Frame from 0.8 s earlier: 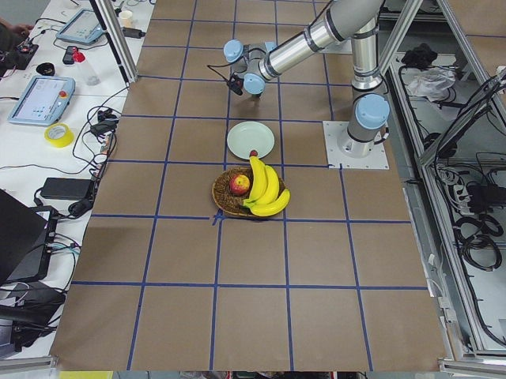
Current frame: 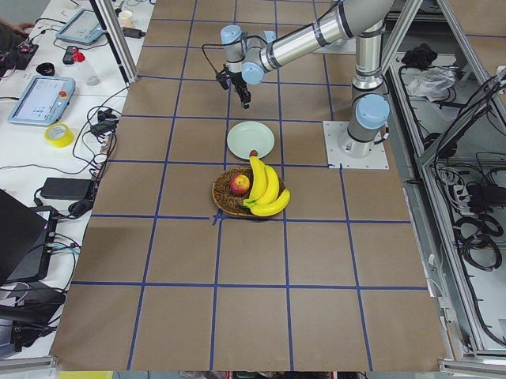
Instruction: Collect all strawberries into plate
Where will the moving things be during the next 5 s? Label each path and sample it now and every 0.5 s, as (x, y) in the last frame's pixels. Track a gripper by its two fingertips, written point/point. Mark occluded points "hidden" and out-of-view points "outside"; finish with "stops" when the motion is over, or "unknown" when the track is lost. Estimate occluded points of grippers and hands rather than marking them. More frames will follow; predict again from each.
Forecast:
red strawberry: (246, 105) (246, 116) (245, 127) (247, 134) (249, 140) (251, 145) stops
robot's left gripper: (247, 109)/(244, 105) (244, 122)/(242, 119) (246, 133)/(245, 129) (248, 135)/(247, 128) (244, 107)/(238, 94) (245, 89)/(234, 77) (238, 89)/(231, 74) (242, 88)/(238, 74) (244, 87)/(241, 78) (241, 87)/(241, 86) (239, 85)/(239, 85)

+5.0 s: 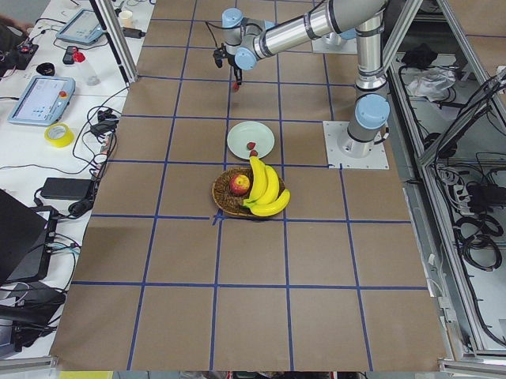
red strawberry: (235, 87) (235, 87) (235, 88) (235, 88) (237, 92) (238, 95) (240, 98) (244, 109) (247, 120) (251, 131) (253, 132)
robot's left gripper: (239, 85)/(239, 85) (239, 87)/(238, 85) (231, 91)/(232, 78) (234, 96)/(234, 83) (233, 91)/(233, 86) (234, 92)/(235, 88) (240, 106)/(242, 101) (240, 130)/(241, 125) (241, 131)/(243, 123) (236, 115)/(238, 100) (228, 83)/(228, 65)

